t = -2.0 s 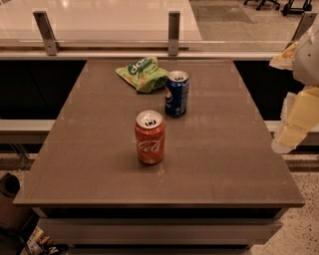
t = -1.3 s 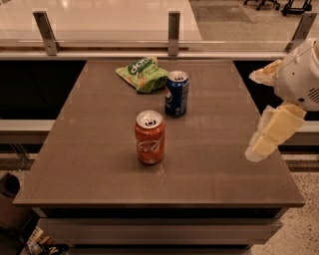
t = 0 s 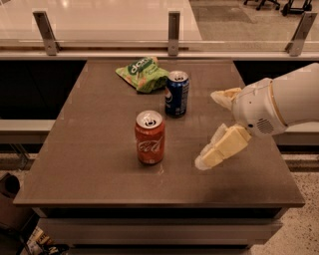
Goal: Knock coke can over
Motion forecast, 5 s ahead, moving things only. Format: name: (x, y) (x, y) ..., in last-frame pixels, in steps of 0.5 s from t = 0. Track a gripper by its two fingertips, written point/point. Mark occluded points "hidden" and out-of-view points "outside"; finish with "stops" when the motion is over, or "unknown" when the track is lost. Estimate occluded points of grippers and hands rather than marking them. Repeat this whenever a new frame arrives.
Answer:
robot gripper: (199, 164)/(213, 95) (189, 166)/(205, 101) (178, 167)/(196, 107) (176, 164)/(195, 107) (176, 163)/(196, 105) (176, 161)/(197, 102) (164, 163)/(184, 101) (146, 163)/(164, 105) (137, 149)/(151, 120) (136, 146)/(149, 120) (137, 144)/(149, 119)

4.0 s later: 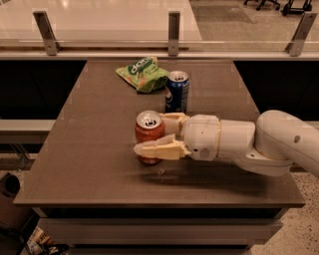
red coke can: (150, 137) (149, 138) (149, 136) (151, 134) (154, 131) (162, 126) (171, 120) (175, 125) (172, 135) (168, 144) (161, 148)
robot gripper: (137, 149)/(151, 120) (136, 146)/(149, 120) (137, 144)/(149, 119) (139, 141)/(151, 116) (142, 138)/(152, 113) (150, 133)/(159, 108) (158, 128)/(167, 103) (160, 135)/(170, 108) (157, 146)/(169, 120) (153, 157)/(165, 130) (148, 163)/(159, 135)

